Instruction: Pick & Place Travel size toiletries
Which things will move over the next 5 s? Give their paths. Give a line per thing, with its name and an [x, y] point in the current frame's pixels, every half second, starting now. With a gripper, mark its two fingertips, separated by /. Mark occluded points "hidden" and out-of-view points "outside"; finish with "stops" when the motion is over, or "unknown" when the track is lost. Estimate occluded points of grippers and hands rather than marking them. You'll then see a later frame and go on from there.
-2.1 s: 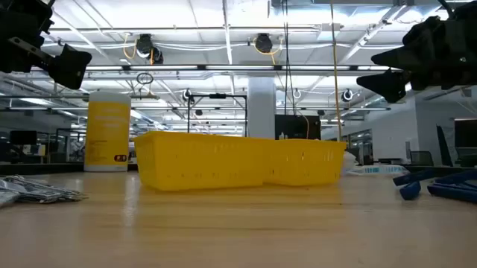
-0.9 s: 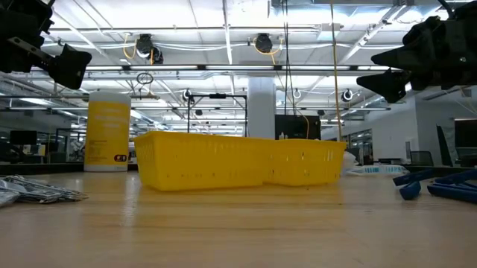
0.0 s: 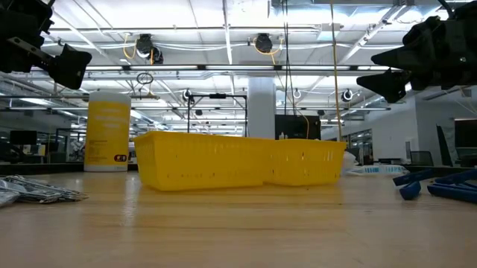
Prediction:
robot's right gripper: [372, 67]/[358, 87] [372, 67]/[358, 87] [372, 67]/[358, 87] [371, 64]/[358, 84] [370, 49]/[357, 76] [363, 46]/[356, 76] [357, 121]/[376, 124] [373, 159]/[392, 158] [374, 172]/[393, 171] [360, 162]/[376, 167] [366, 171]/[384, 172]

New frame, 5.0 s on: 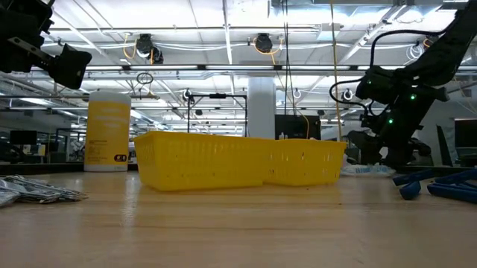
wrapped red toothbrush: [369, 170] [369, 170] [375, 166] [363, 134] [344, 111] [331, 111] [318, 112] [305, 116] [296, 131] [289, 145] [286, 154]
robot's left gripper: [90, 56]/[37, 22] [90, 56]/[37, 22] [90, 56]/[37, 22] [90, 56]/[37, 22] [90, 56]/[37, 22] [93, 37]/[38, 9] [93, 13]/outside stops
robot's right gripper: [366, 171]/[384, 173] [378, 177]/[385, 177] [381, 167]/[383, 167] [367, 133]/[368, 134] [354, 113]/[354, 114] [342, 97]/[342, 98] [330, 82]/[330, 83] [314, 120]/[314, 121] [299, 121]/[300, 123] [293, 110]/[297, 121] [298, 82]/[302, 91]

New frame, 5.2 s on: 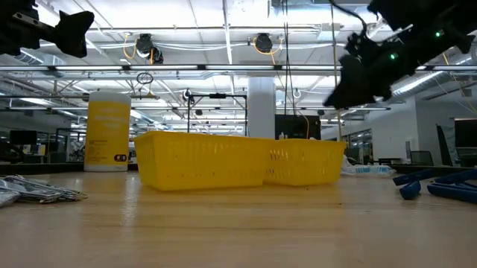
wrapped green toothbrush: [367, 170] [367, 170] [366, 170] [362, 170] [367, 169] [367, 169] [367, 169] [367, 169] [367, 169] [358, 154] [335, 116]
robot's right gripper: [327, 103]/[336, 106] [350, 147]/[363, 147] [347, 163]/[356, 162] [350, 175]/[358, 175] [363, 163]/[363, 163] [349, 122]/[349, 122] [360, 112]/[360, 112] [370, 150]/[384, 149] [370, 169]/[383, 168] [377, 172]/[378, 172] [361, 143]/[362, 143]

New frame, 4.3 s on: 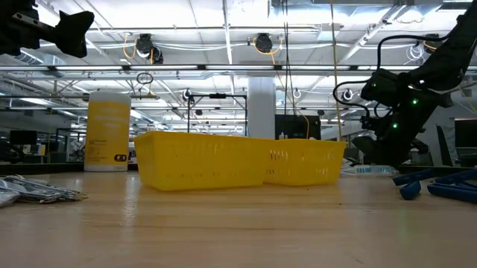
wrapped green toothbrush: [367, 169] [344, 131] [322, 93] [289, 99] [278, 137] [277, 151] stops
wrapped black toothbrush: [359, 170] [359, 170] [359, 170] [359, 170] [359, 170] [359, 170] [359, 170] [359, 170] [359, 170] [350, 152] [338, 129]
robot's right gripper: [374, 171]/[380, 171] [374, 165]/[375, 165] [330, 102]/[331, 103] [301, 96]/[301, 97] [298, 125]/[300, 128] [300, 93]/[302, 100] [392, 117]/[390, 118] [370, 149]/[374, 145] [351, 158]/[355, 157] [368, 180]/[372, 179] [376, 172]/[378, 172]

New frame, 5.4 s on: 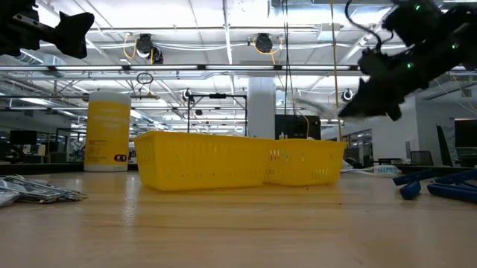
wrapped black toothbrush: [329, 111] [297, 88] [286, 127] [284, 140] [283, 146] stops
wrapped blue toothbrush: [372, 171] [372, 171] [372, 171] [372, 171] [371, 172] [370, 172] [365, 172] [321, 100] [293, 89] [276, 116] [272, 133]
robot's right gripper: [342, 115]/[343, 117] [314, 98]/[315, 101] [297, 114]/[300, 123] [304, 97]/[309, 105] [357, 145]/[367, 144] [374, 172]/[385, 172] [376, 173]/[378, 173] [335, 106]/[336, 108] [319, 86]/[320, 89] [299, 126]/[302, 128] [299, 131]/[305, 137]

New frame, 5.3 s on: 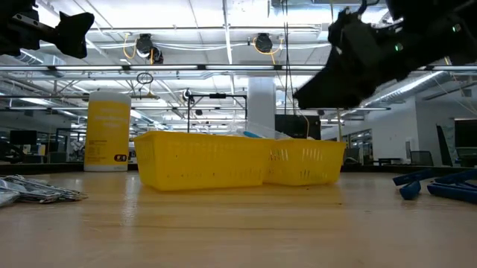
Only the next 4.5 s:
bag of cotton swabs: hidden hidden hidden hidden hidden hidden [302, 56] [305, 59] [301, 64] [275, 79]
robot's left gripper: [93, 14]/outside [93, 14]/outside [93, 14]/outside [93, 14]/outside [93, 14]/outside [93, 14]/outside [93, 15]/outside [93, 18]/outside [121, 58]/[121, 32] [119, 78]/[130, 59]
robot's right gripper: [295, 99]/[299, 107] [308, 102]/[317, 106] [321, 143]/[330, 143] [317, 148]/[323, 148] [310, 129]/[310, 129] [303, 40]/[303, 40] [319, 23]/[319, 23] [322, 21]/[322, 21] [306, 43]/[306, 43] [278, 67]/[278, 67]

